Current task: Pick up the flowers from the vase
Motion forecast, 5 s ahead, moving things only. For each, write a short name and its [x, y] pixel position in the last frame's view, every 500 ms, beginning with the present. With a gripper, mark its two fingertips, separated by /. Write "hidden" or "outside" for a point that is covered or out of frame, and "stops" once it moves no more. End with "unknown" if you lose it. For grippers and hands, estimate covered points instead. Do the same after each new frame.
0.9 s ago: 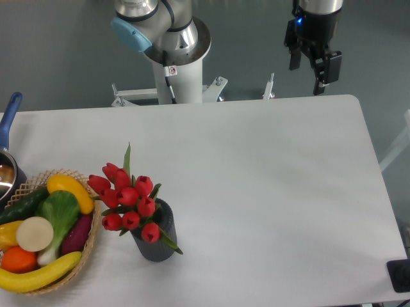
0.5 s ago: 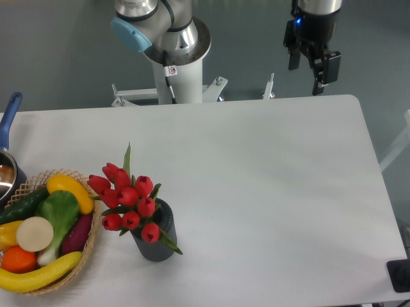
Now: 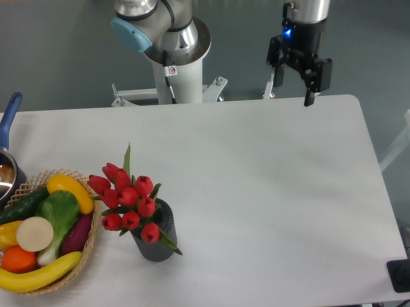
gripper: [307, 105]/[278, 88] [281, 120]/[248, 104] [233, 141]/[201, 121] [200, 158]/[171, 133] [188, 184]/[162, 157] [190, 203]/[164, 174] [181, 214]/[158, 184] [170, 221]/[148, 189] [158, 227]/[137, 194] [149, 227]/[129, 193] [144, 227]/[129, 201]

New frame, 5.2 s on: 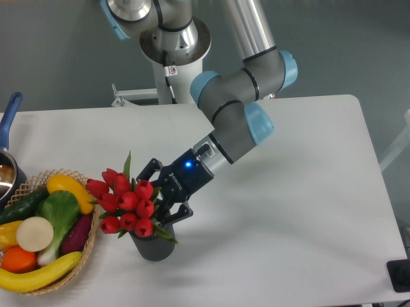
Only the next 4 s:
red tulip bouquet: [128, 205] [131, 203] [129, 191] [126, 184] [121, 175] [118, 158] [146, 143] [205, 136] [264, 128]
gripper: [142, 226]/[130, 204] [144, 223]/[134, 205] [141, 212]/[128, 194] [140, 205]/[127, 186] [134, 202]/[119, 182] [124, 188]/[106, 166] [161, 175]/[139, 154] [269, 153]/[243, 139] [277, 153]/[251, 139]

